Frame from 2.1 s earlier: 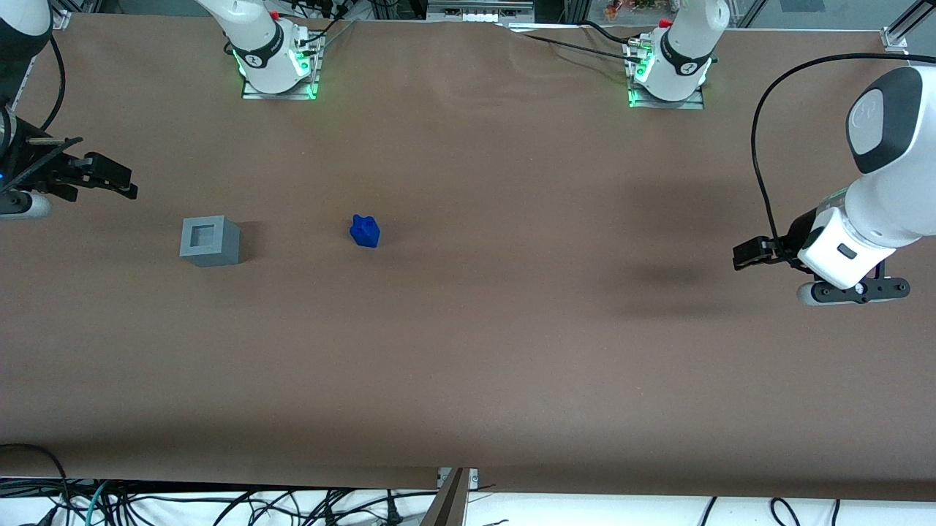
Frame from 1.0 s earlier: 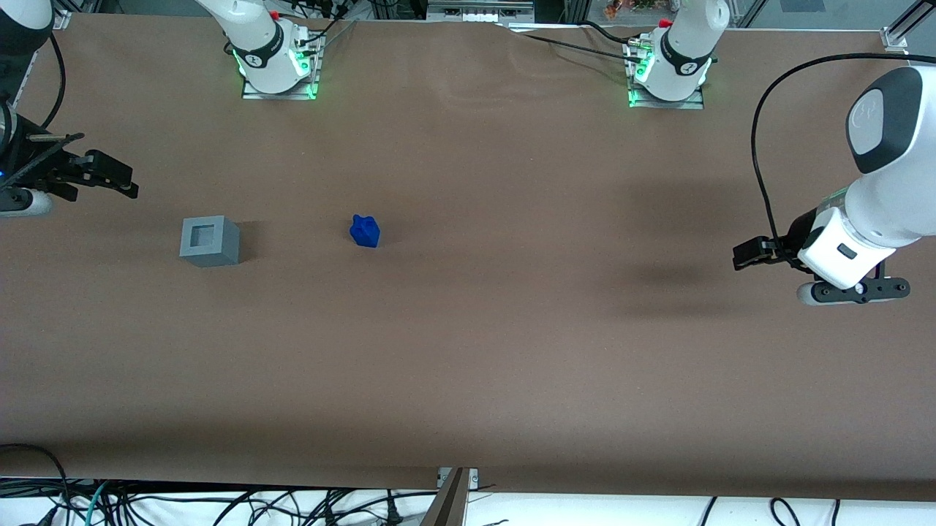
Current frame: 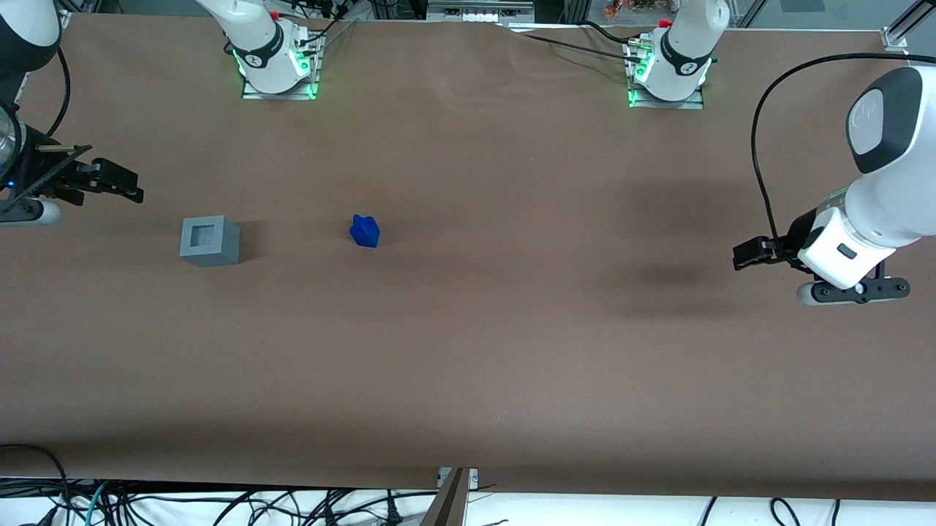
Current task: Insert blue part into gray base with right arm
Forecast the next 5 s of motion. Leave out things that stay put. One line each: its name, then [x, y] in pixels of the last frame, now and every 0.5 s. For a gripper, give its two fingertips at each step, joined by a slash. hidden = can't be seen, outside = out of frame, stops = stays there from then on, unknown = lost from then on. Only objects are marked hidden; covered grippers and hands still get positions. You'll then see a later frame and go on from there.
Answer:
gripper: [87, 201]/[141, 198] [94, 202]/[147, 199] [98, 203]/[151, 199] [104, 203]/[156, 199] [130, 209]/[181, 203] [238, 220]/[286, 221] [297, 219]/[339, 226] [328, 215]/[367, 223] [342, 226]/[378, 233] [347, 226]/[379, 232] [354, 232]/[373, 235]

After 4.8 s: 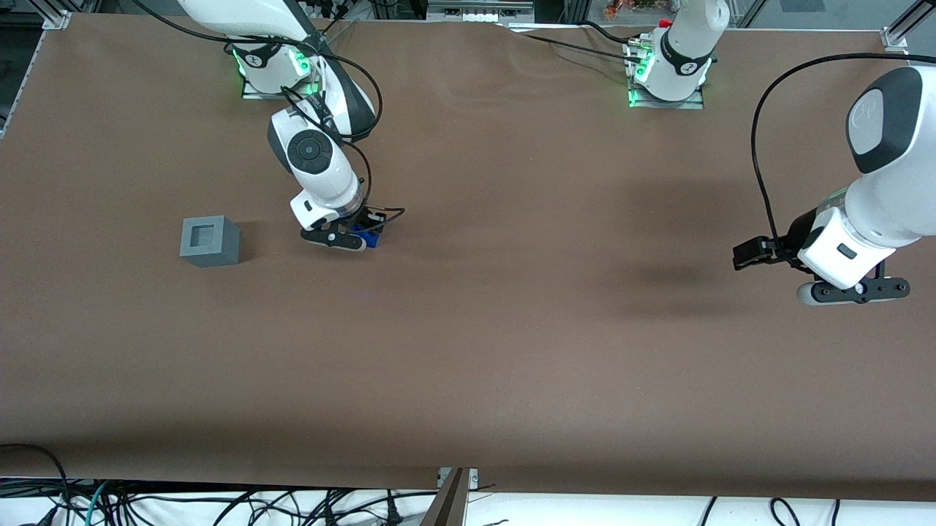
blue part: [366, 231] [346, 244] [271, 247] [196, 245] [173, 223] [177, 226] [180, 229] [184, 229] [189, 230] stops
gripper: [354, 228]/[373, 232] [335, 238]/[357, 242] [272, 252]/[297, 252] [185, 239]/[212, 238] [156, 212]/[181, 212] [159, 220]/[183, 218] [168, 227]/[191, 225] [170, 227]/[192, 225] [174, 232]/[197, 230] stops

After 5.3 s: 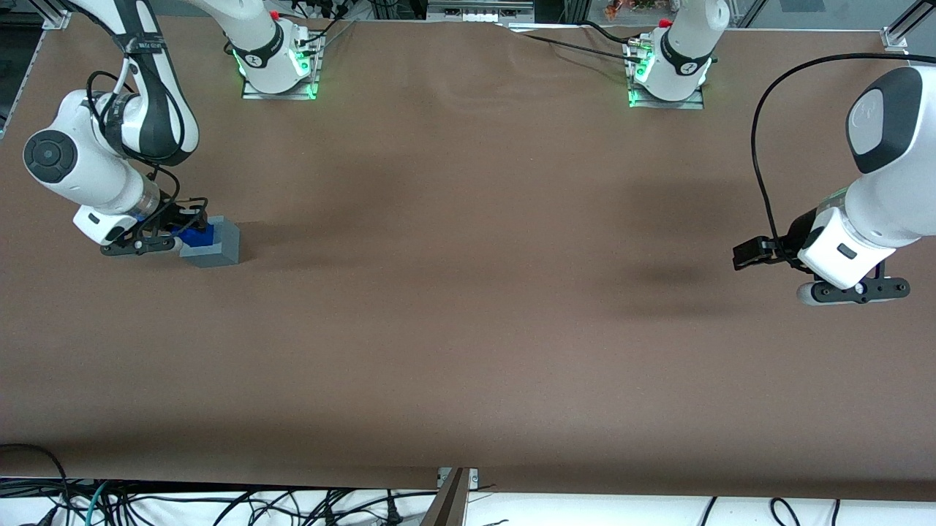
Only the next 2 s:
gripper: [181, 231]/[203, 229] [171, 232]/[209, 227] [163, 232]/[205, 226] [113, 214]/[164, 206] [97, 211]/[153, 201]

